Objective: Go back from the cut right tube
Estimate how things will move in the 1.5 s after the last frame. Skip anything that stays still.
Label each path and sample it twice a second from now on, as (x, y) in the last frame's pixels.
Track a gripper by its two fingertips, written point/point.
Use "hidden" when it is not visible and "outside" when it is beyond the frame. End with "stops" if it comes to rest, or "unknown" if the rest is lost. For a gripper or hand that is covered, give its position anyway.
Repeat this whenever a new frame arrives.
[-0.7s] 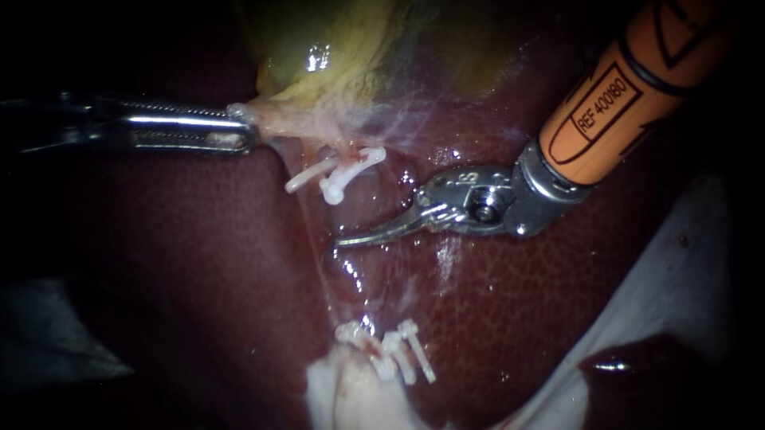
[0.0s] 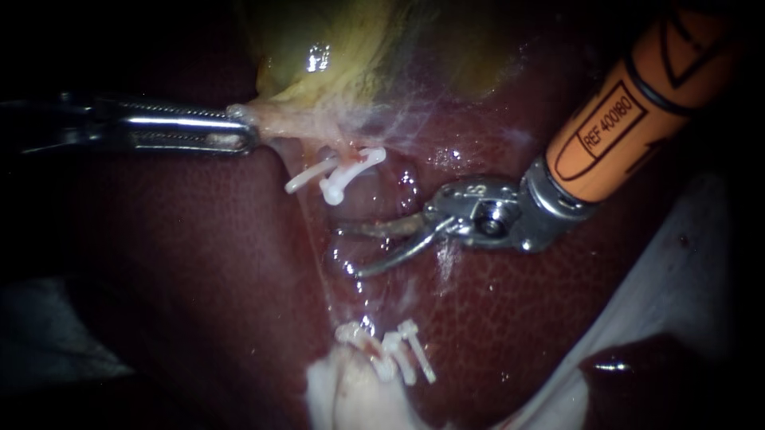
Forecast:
left gripper: (249, 117)/(255, 143) (248, 117)/(254, 144) (258, 123)/(263, 148) (285, 140)/(290, 161)
right gripper: (333, 227)/(355, 276) (420, 208)/(431, 275) (473, 214)/(481, 282) (483, 209)/(489, 279)

